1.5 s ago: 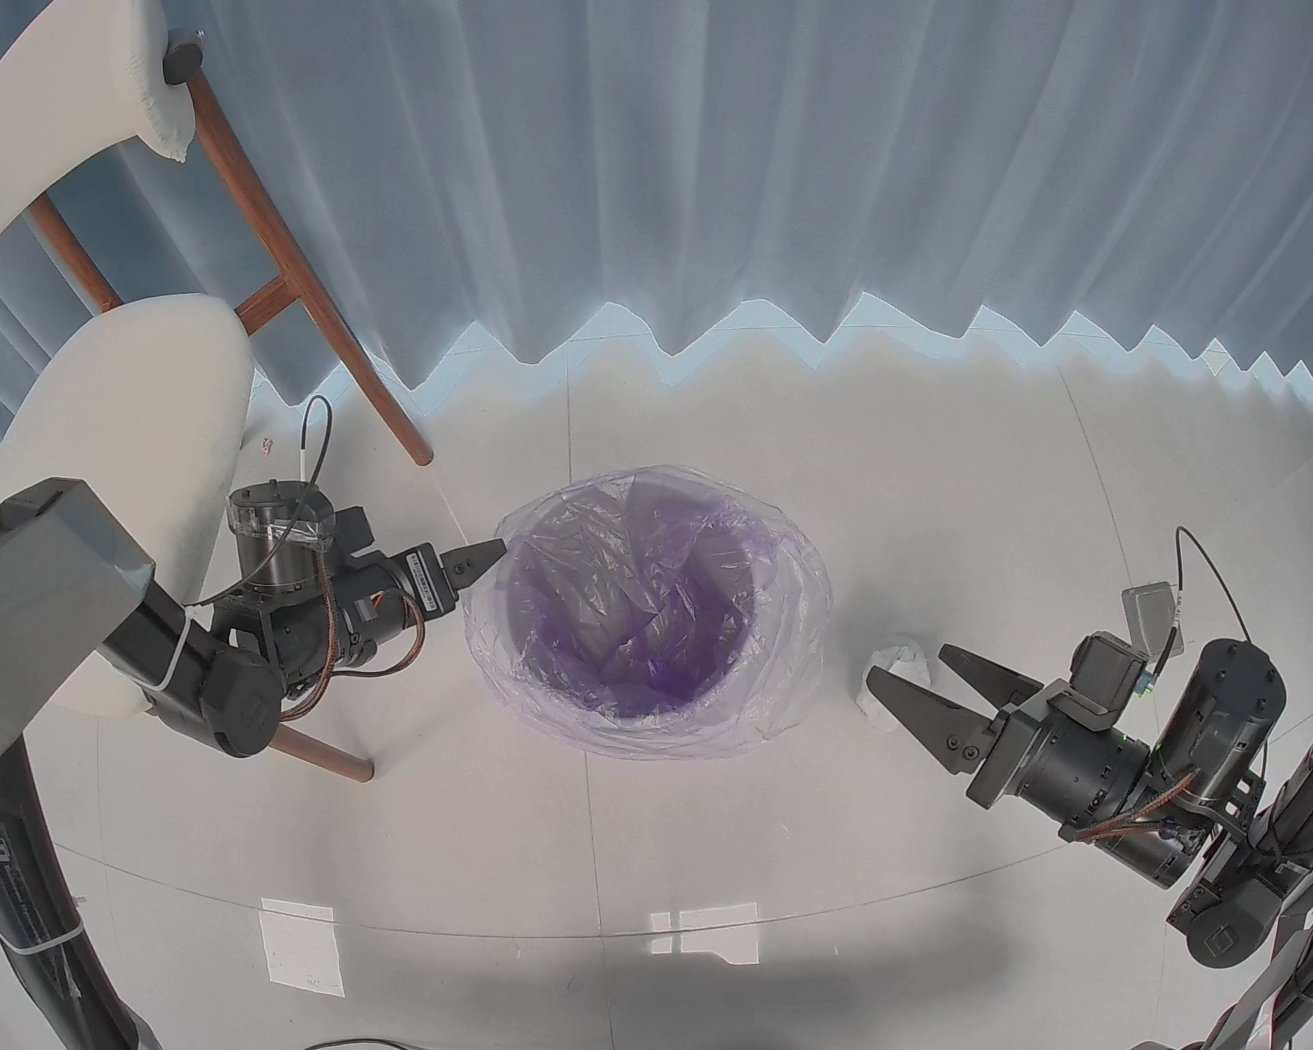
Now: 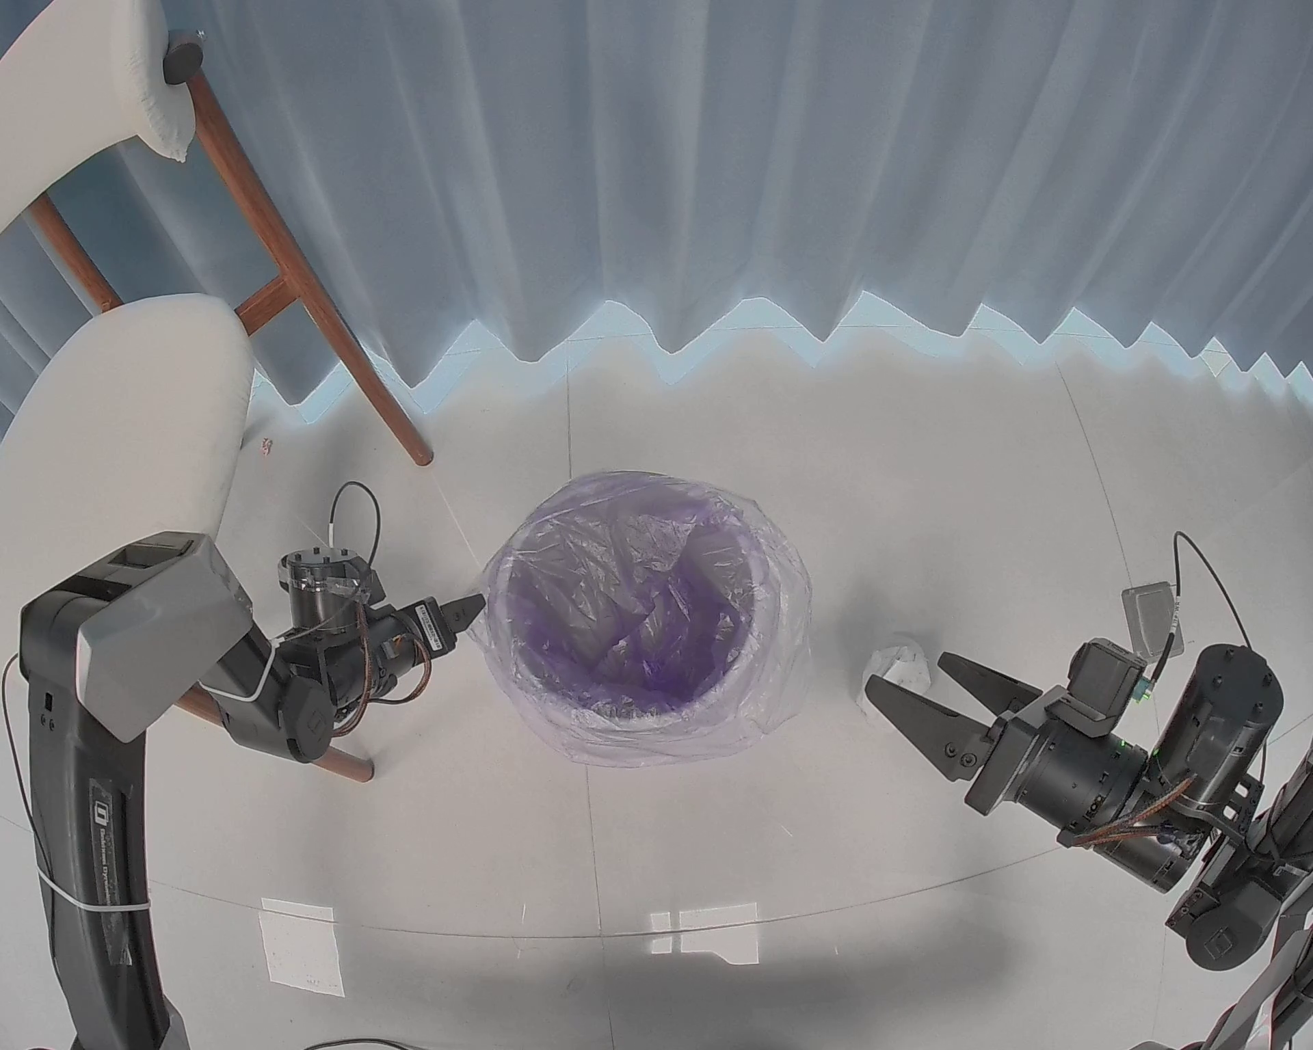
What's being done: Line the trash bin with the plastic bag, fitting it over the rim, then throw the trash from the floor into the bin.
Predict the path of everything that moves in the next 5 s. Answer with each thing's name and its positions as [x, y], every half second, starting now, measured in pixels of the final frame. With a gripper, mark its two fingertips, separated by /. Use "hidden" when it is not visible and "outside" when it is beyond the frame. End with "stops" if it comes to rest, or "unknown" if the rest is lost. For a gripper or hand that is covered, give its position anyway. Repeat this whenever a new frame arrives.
robot's left gripper: [413, 629]/[481, 602] [420, 646]/[486, 621] [428, 656]/[493, 632] [435, 665]/[500, 644] [436, 669]/[500, 648] [433, 630]/[499, 608] [411, 583]/[483, 558] [418, 657]/[505, 655] [480, 704]/[579, 733] [531, 727]/[631, 753] [561, 749]/[659, 770]
robot's right gripper: [877, 691]/[946, 670] [869, 701]/[940, 679] [867, 701]/[938, 681] [864, 703]/[936, 683] [864, 703]/[936, 682] [866, 700]/[938, 680] [861, 714]/[934, 694] [857, 716]/[931, 697] [857, 716]/[931, 697] [860, 703]/[933, 685] [865, 687]/[938, 671]

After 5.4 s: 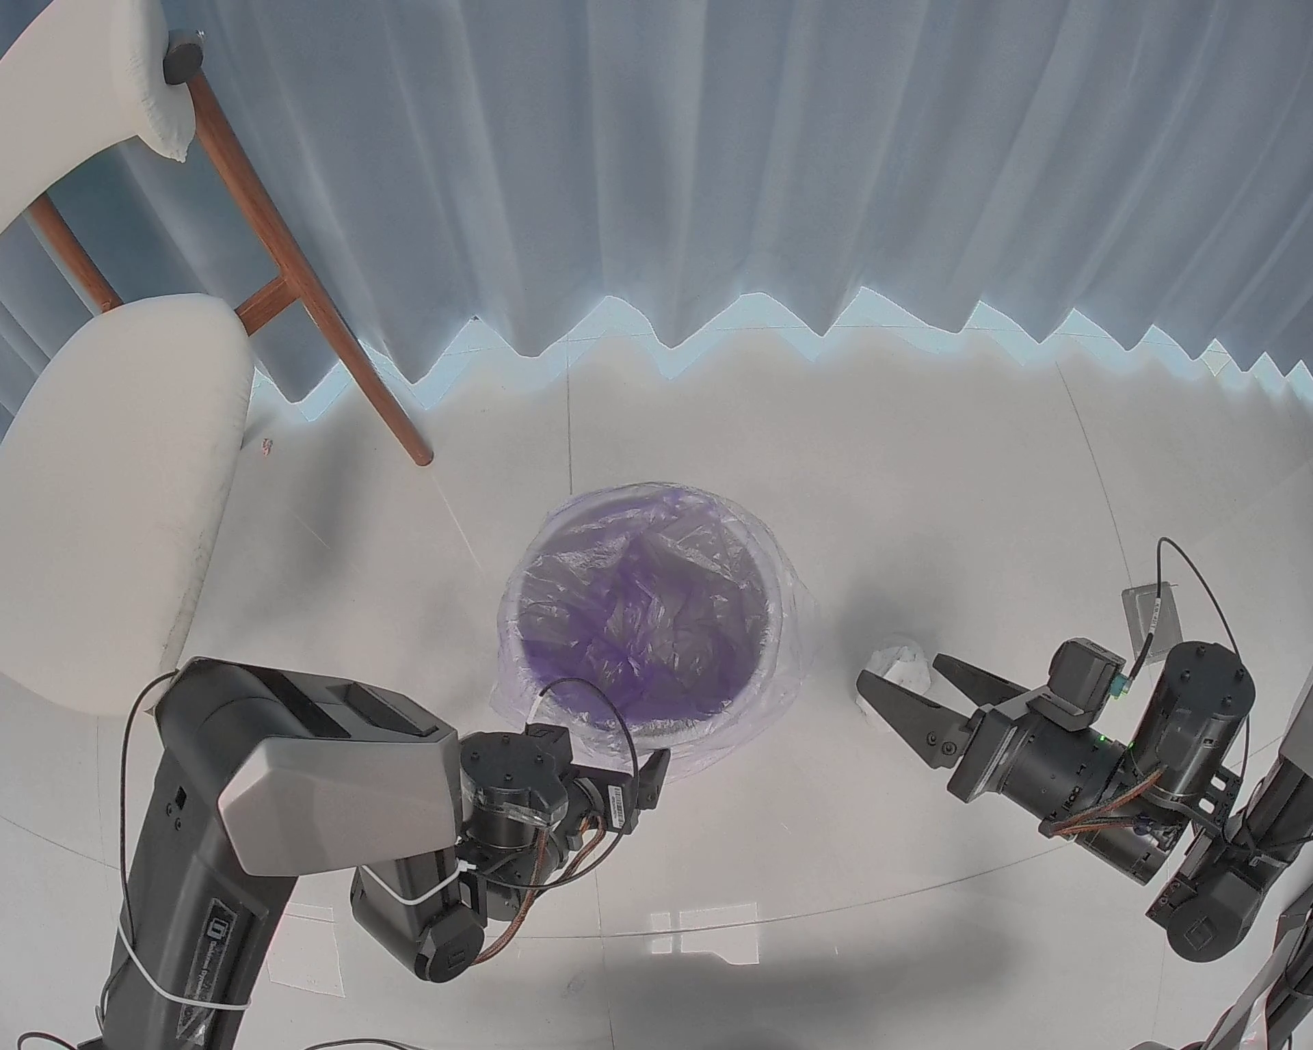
round trash bin: [644, 621] [642, 619] [642, 623] [642, 623] [642, 623] [642, 615] [646, 564] [640, 582] [640, 582] [640, 596] [640, 625]
purple plastic bag: [650, 632] [646, 628] [641, 628] [642, 628] [642, 628] [644, 619] [646, 576] [640, 593] [640, 593] [639, 604] [638, 631]
robot's left gripper: [565, 736]/[662, 751] [555, 741]/[649, 750] [542, 751]/[631, 755] [544, 762]/[632, 763] [547, 750]/[635, 751] [539, 738]/[629, 738] [535, 676]/[638, 678] [542, 516]/[667, 509] [489, 231]/[515, 107] [401, 296]/[398, 178] [332, 326]/[322, 211]
robot's right gripper: [868, 685]/[940, 670] [868, 688]/[940, 673] [863, 696]/[936, 680] [858, 706]/[932, 688] [855, 711]/[930, 693] [854, 712]/[929, 694] [855, 717]/[930, 698] [833, 763]/[911, 738] [758, 802]/[829, 802] [699, 744]/[789, 777] [672, 657]/[765, 708]

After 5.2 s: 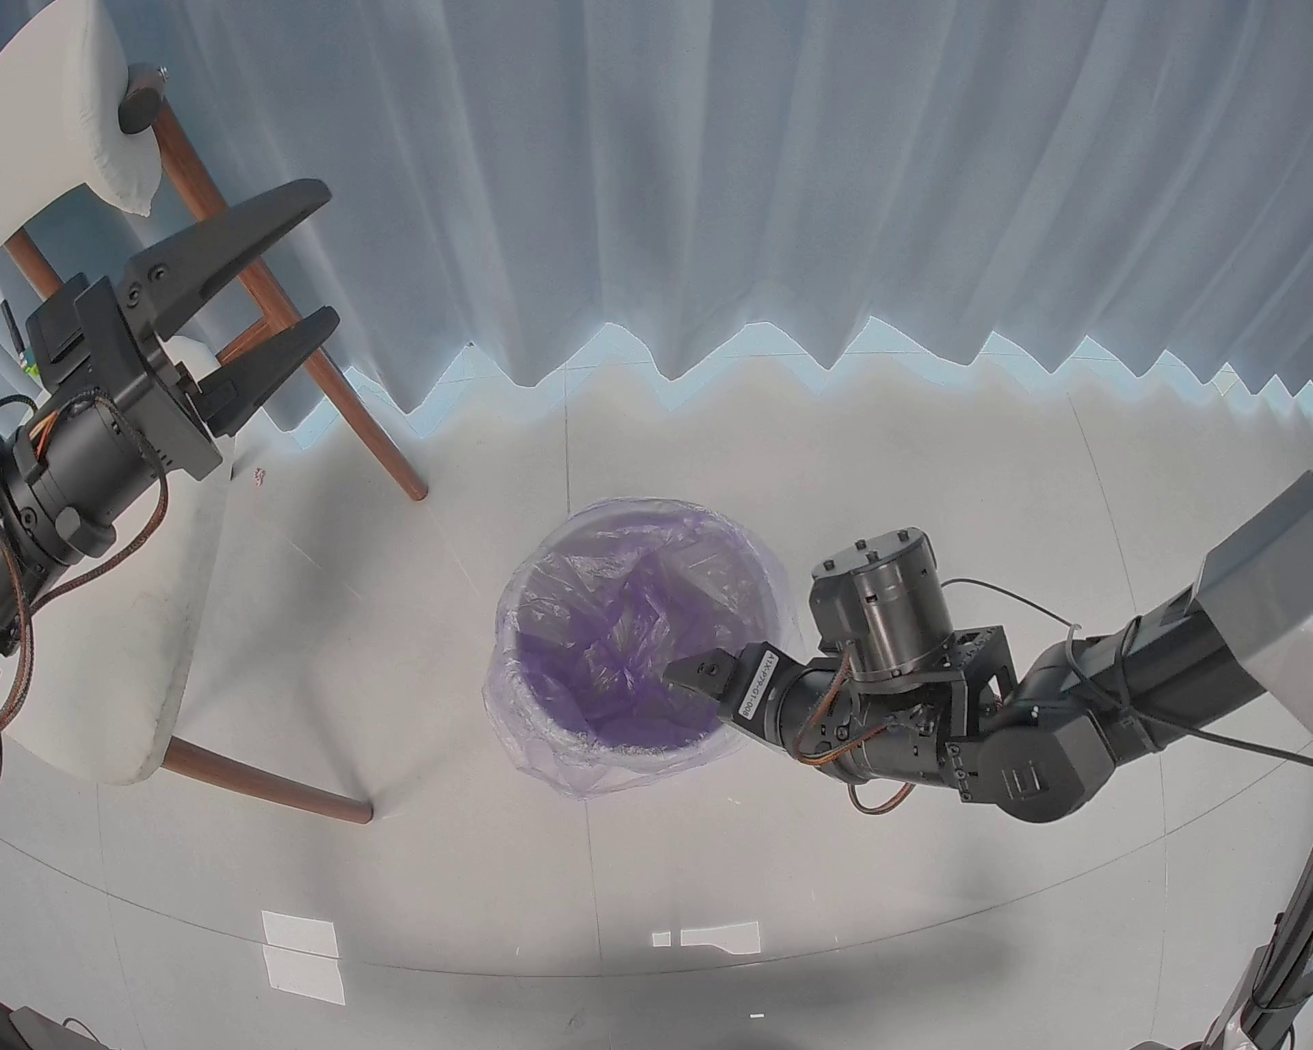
round trash bin: [640, 642] [640, 644] [640, 644] [624, 671] [651, 744] [654, 766] stops
purple plastic bag: [638, 646] [638, 648] [638, 648] [609, 674] [651, 743] [655, 769] stops
robot's left gripper: [329, 312]/[316, 193] [352, 337]/[350, 236] [365, 350]/[362, 252] [360, 349]/[357, 250] [360, 352]/[358, 255] [387, 418]/[411, 360] [397, 448]/[439, 407] [379, 518]/[440, 497] [411, 612]/[478, 618] [438, 671]/[506, 691] [444, 692]/[513, 718]
robot's right gripper: [675, 680]/[770, 735] [665, 696]/[756, 747] [702, 698]/[750, 727] [725, 696]/[737, 702] [761, 724]/[775, 722] [759, 720]/[771, 716] [716, 685]/[803, 675] [787, 610]/[862, 642] [969, 580]/[974, 639] [952, 641]/[958, 713] [943, 667]/[951, 738]

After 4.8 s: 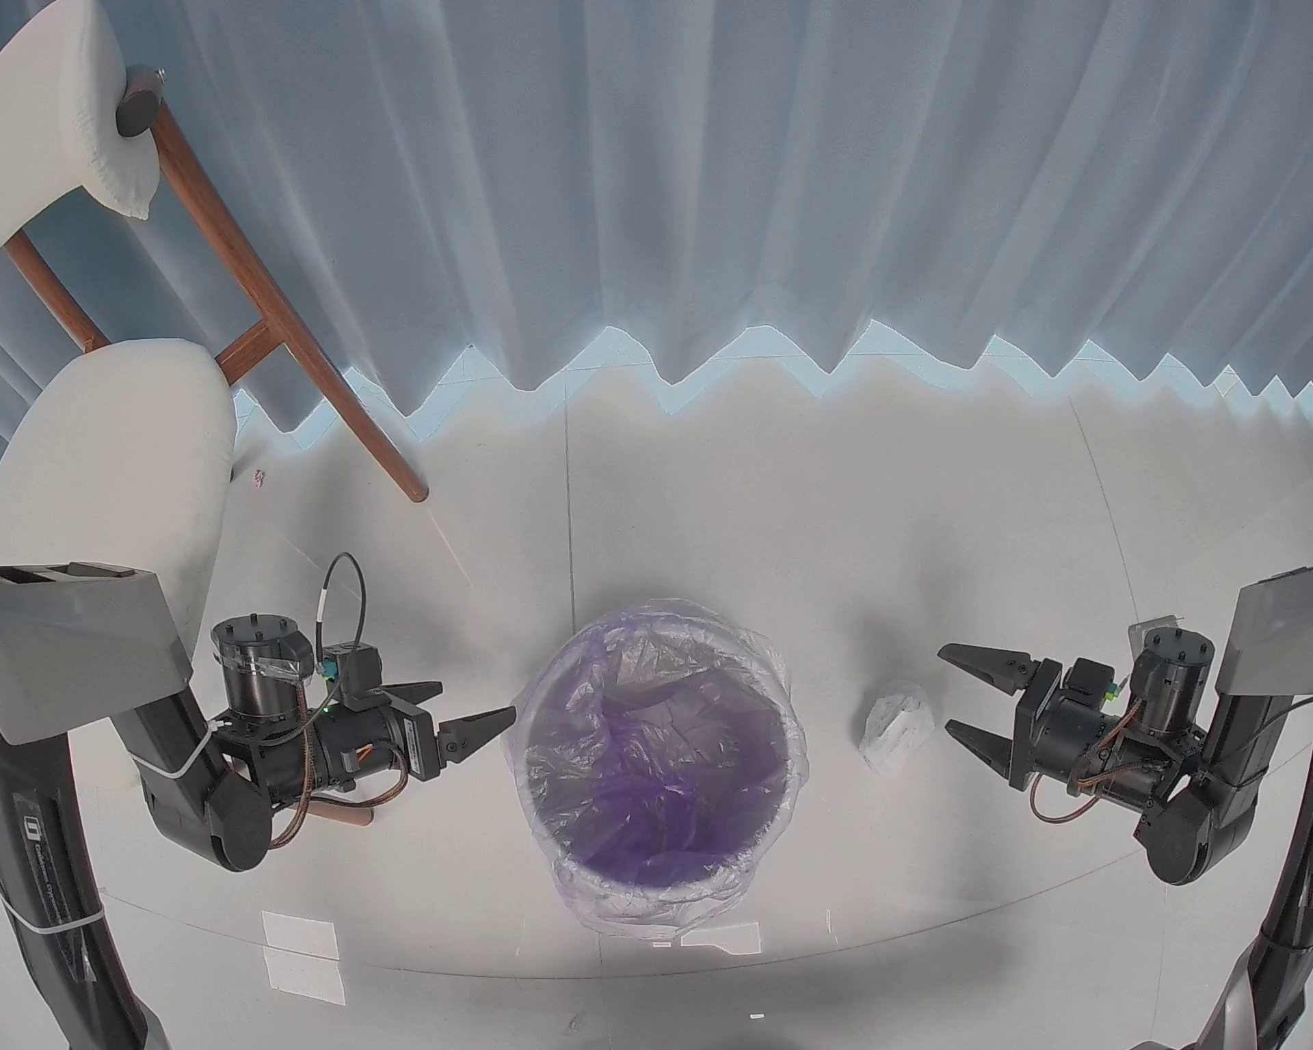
round trash bin: [654, 761] [654, 761] [646, 757] [632, 780] [623, 794] stops
purple plastic bag: [656, 767] [656, 767] [644, 763] [634, 785] [627, 798] [626, 798] stops
robot's left gripper: [442, 687]/[511, 713] [450, 697]/[520, 724] [455, 699]/[524, 723] [459, 684]/[529, 706] [469, 677]/[539, 694] [465, 669]/[537, 685] [454, 623]/[525, 633] [418, 543]/[489, 549] [397, 505]/[468, 510] stops
robot's right gripper: [944, 661]/[952, 733] [939, 675]/[949, 746] [936, 682]/[946, 751] [934, 685]/[945, 755] [930, 693]/[943, 760] [927, 696]/[940, 764] [793, 772]/[833, 832] [684, 778]/[773, 827] [643, 799]/[741, 838] [681, 799]/[785, 839] [676, 829]/[774, 862]

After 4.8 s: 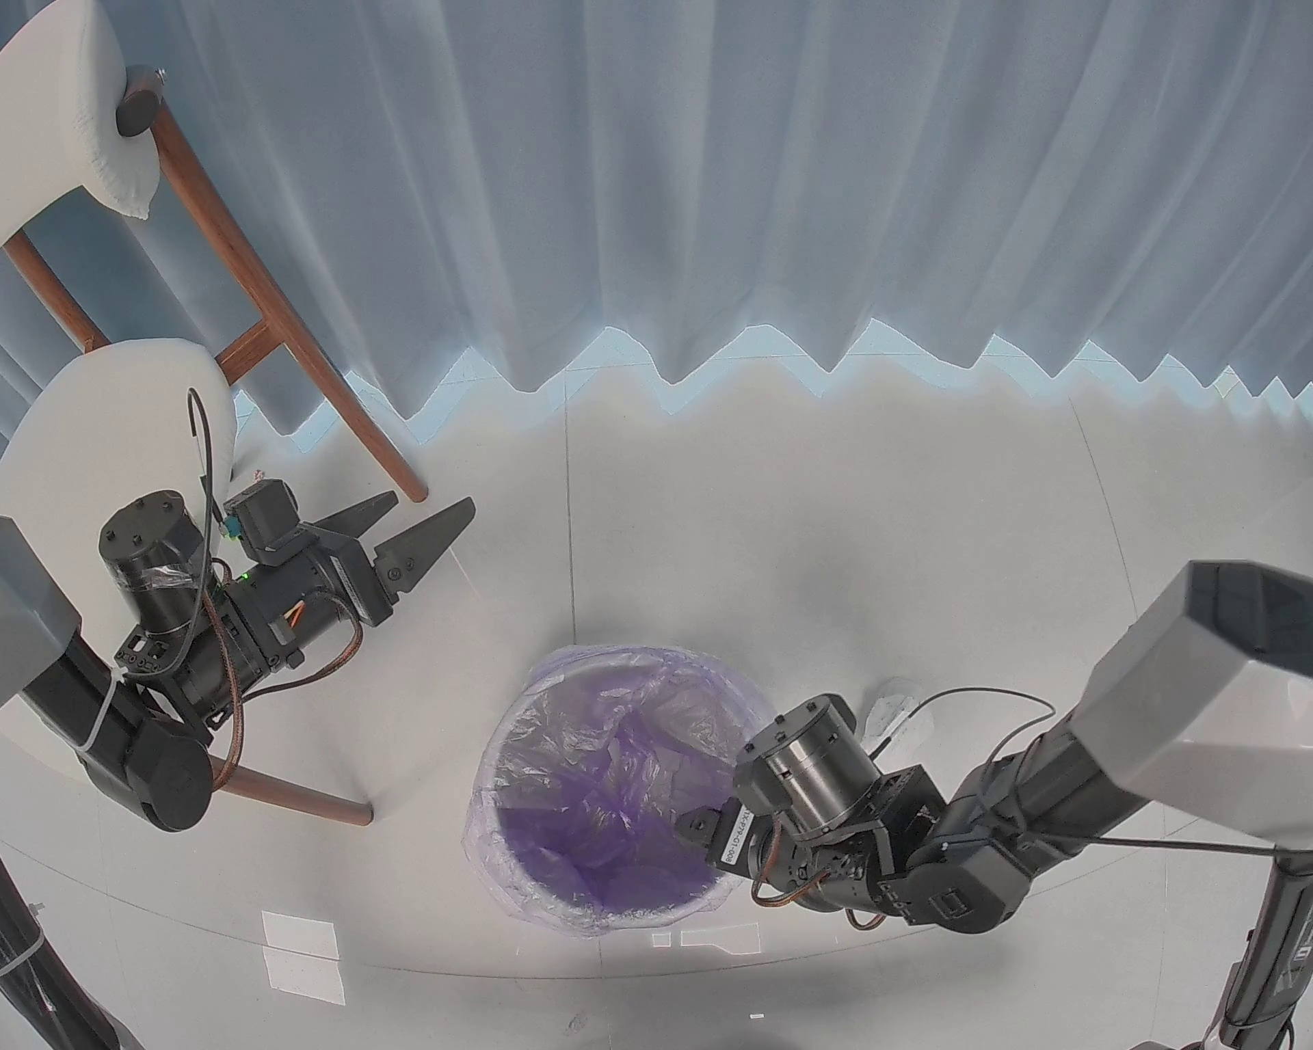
round trash bin: [620, 785] [620, 785] [623, 786] [639, 786] [656, 787] [669, 790] stops
purple plastic bag: [620, 790] [620, 790] [623, 789] [638, 789] [653, 788] [666, 790] stops
robot's left gripper: [394, 498]/[467, 508] [390, 489]/[463, 500] [374, 446]/[446, 453] [329, 469]/[395, 480] [338, 486]/[407, 504] [364, 526]/[437, 556] [377, 567]/[449, 596] [421, 667]/[490, 700] [436, 731]/[504, 775] [449, 745]/[516, 787] [453, 738]/[521, 775]
robot's right gripper: [687, 827]/[788, 861] [673, 828]/[769, 861] [678, 834]/[773, 867] [723, 848]/[736, 851] [782, 802]/[795, 799] [774, 743]/[792, 736] [730, 674]/[823, 659] [846, 509]/[909, 556] [943, 502]/[989, 558] [952, 499]/[996, 556] [954, 495]/[997, 552]

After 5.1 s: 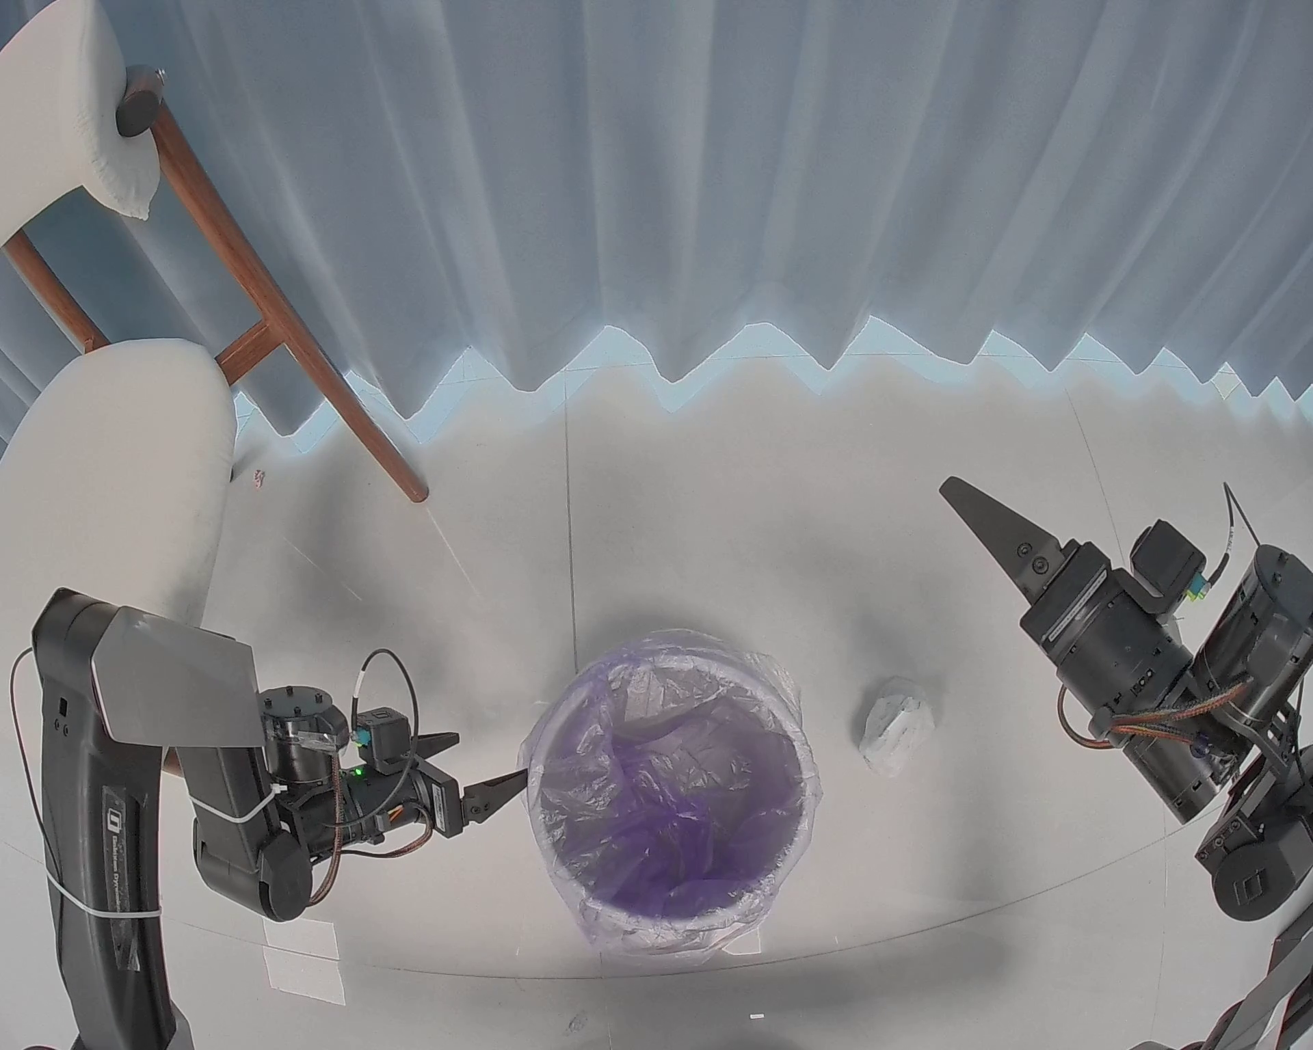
robot's left gripper: [458, 739]/[527, 775] [466, 738]/[536, 762] [449, 740]/[517, 764] [450, 736]/[517, 763] [454, 729]/[525, 752] [458, 708]/[532, 716] [448, 727]/[518, 729] [461, 716]/[524, 728] [471, 700]/[538, 705] [501, 706]/[568, 709] [481, 676]/[555, 684]
robot's right gripper: [952, 495]/[996, 552] [948, 503]/[993, 559] [948, 508]/[993, 563] [946, 506]/[991, 561] [942, 510]/[988, 565] [939, 517]/[986, 571] [938, 532]/[986, 583] [939, 528]/[986, 581] [936, 524]/[983, 577] [935, 513]/[982, 568] [938, 512]/[985, 565]

